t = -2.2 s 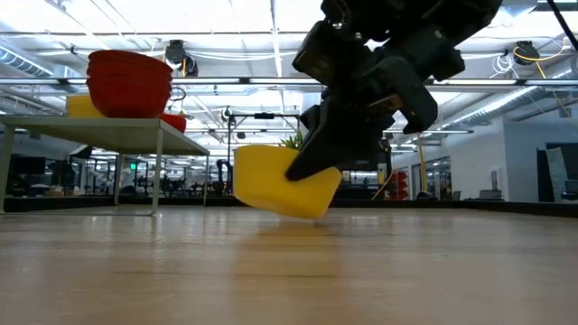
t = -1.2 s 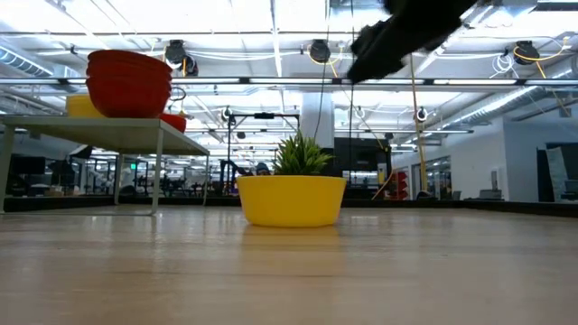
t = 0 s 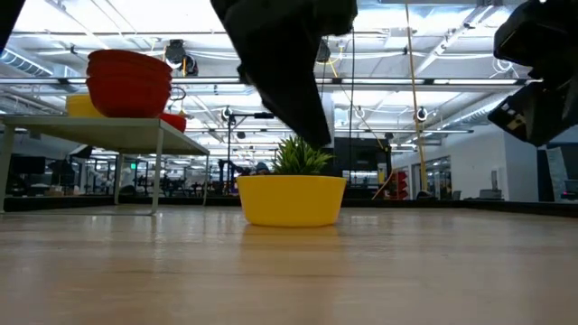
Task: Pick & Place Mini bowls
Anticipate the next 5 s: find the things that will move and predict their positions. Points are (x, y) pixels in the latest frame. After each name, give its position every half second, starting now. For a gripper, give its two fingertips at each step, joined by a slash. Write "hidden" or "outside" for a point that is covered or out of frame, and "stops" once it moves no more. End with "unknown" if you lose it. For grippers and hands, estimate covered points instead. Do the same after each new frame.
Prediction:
yellow mini bowl: (291, 200) (290, 200) (292, 165) (271, 71) (201, 17) (125, 45) (93, 72) (88, 89) (98, 92) (97, 94) (96, 100)
robot's left gripper: (324, 139)/(329, 134) (304, 189)/(313, 193) (305, 193)/(306, 193) (305, 32)/(305, 31) outside (160, 42)/(160, 42) (132, 69)/(133, 69) (121, 98)/(122, 99) (134, 100)/(134, 100) (134, 98)/(135, 98) (126, 98)/(135, 99)
robot's right gripper: (576, 117)/(544, 136) (569, 105)/(538, 126) (560, 108)/(530, 127) (515, 92)/(489, 101) (506, 95)/(483, 105) (506, 83)/(483, 94) stops

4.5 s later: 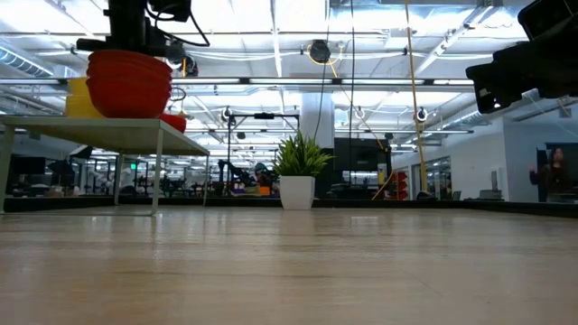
robot's left gripper: (134, 98)/(135, 98) (126, 98)/(135, 99) (149, 62)/(161, 60) (165, 5)/outside (151, 35)/(159, 29) (217, 22)/(218, 8) outside (168, 7)/outside (136, 56)/(115, 41) (132, 79)/(111, 68) (137, 82)/(118, 70)
robot's right gripper: (506, 82)/(483, 94) (506, 82)/(483, 94) (506, 82)/(483, 94) (506, 82)/(483, 94) (506, 82)/(483, 94) (506, 82)/(483, 94) (506, 82)/(483, 94) (507, 82)/(483, 93) (507, 82)/(483, 93) (507, 68)/(483, 80) (510, 25)/(486, 43)

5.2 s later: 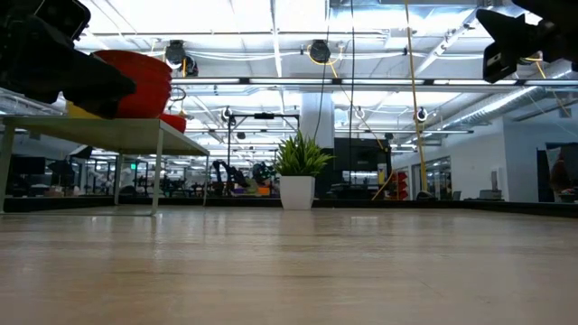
robot's left gripper: (137, 82)/(118, 70) (136, 48)/(118, 32) (143, 3)/outside outside outside outside (119, 1)/outside stops
robot's right gripper: (512, 15)/(488, 33) (515, 5)/(490, 25) outside/(493, 16) outside/(496, 6) stops

